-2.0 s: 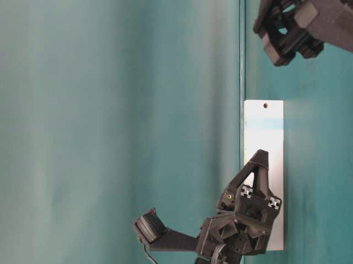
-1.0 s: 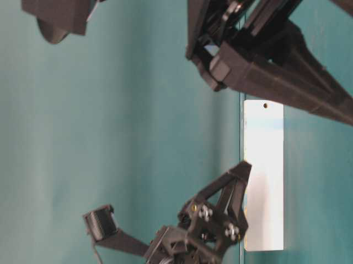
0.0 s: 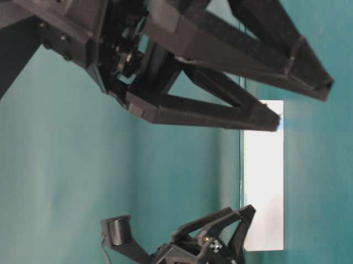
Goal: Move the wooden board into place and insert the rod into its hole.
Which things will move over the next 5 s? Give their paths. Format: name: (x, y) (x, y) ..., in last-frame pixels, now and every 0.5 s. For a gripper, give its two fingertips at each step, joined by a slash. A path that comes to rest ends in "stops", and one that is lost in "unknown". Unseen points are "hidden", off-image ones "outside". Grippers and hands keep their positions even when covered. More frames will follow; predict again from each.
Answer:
white wooden board: (264, 175) (264, 175) (263, 175) (252, 179) (241, 184) (238, 168) (265, 106) (298, 48) (327, 33) (333, 33) (333, 30)
left gripper: (277, 123)/(329, 91) (246, 133)/(290, 104) (246, 118)/(290, 86) (224, 115)/(261, 82) (201, 112)/(233, 79) (80, 142)/(87, 118) (45, 153)/(45, 133) (35, 157)/(32, 139) stops
right gripper: (253, 207)/(229, 209) (272, 206)/(244, 209) (287, 194)/(251, 201) (272, 197)/(245, 203) (258, 200)/(238, 204) (257, 185)/(241, 190) (287, 112)/(268, 118) (322, 38)/(299, 44) (352, 1)/(330, 5) (352, 0)/(339, 3) (352, 0)/(342, 2)

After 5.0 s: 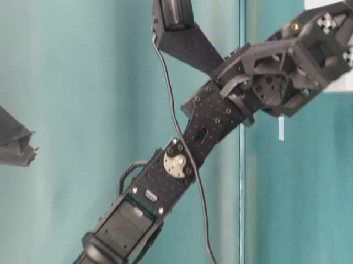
left gripper: (35, 157)/(32, 139) (40, 157)/(38, 139) (41, 155)/(40, 136) (17, 163)/(10, 147) (108, 164)/(108, 154) (247, 165)/(249, 148) outside outside outside outside outside
right gripper: (352, 0)/(342, 2) (352, 2)/(330, 4) (352, 24)/(328, 33) (352, 68)/(327, 83) (352, 62)/(335, 82) (352, 55)/(336, 82) (352, 53)/(336, 82) stops

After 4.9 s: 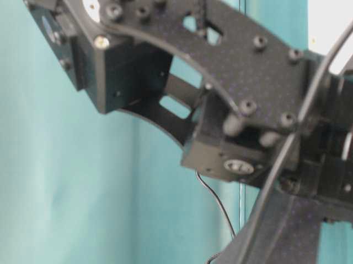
small wooden rod: hidden hidden hidden (307, 189) (173, 172) (154, 92) (162, 51) (172, 40) (193, 33) (233, 40) (280, 41)
left gripper: outside outside outside (302, 220)/(309, 209) (161, 198)/(167, 190) (139, 112)/(145, 106) (147, 66)/(153, 61) (157, 55)/(163, 50) (178, 48)/(184, 43) (218, 55)/(225, 49) (265, 56)/(273, 50)
right gripper: (352, 52)/(336, 82) (352, 52)/(336, 82) (352, 52)/(336, 82) (352, 52)/(335, 82) (352, 52)/(335, 82) (352, 50)/(333, 82) (352, 46)/(327, 74) (352, 45)/(327, 72) (352, 44)/(336, 68) (352, 41)/(336, 63) (352, 41)/(336, 62)

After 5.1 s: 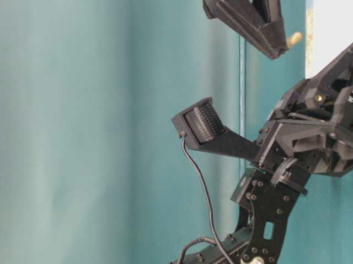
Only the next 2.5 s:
small wooden rod: (292, 41) (297, 50) (301, 47) (302, 44) (307, 36) (311, 33)
left gripper: (277, 57)/(285, 51) (283, 65)/(291, 59) (285, 63)/(292, 56) (286, 58)/(294, 51) (295, 43)/(303, 37) (301, 41)/(309, 35)

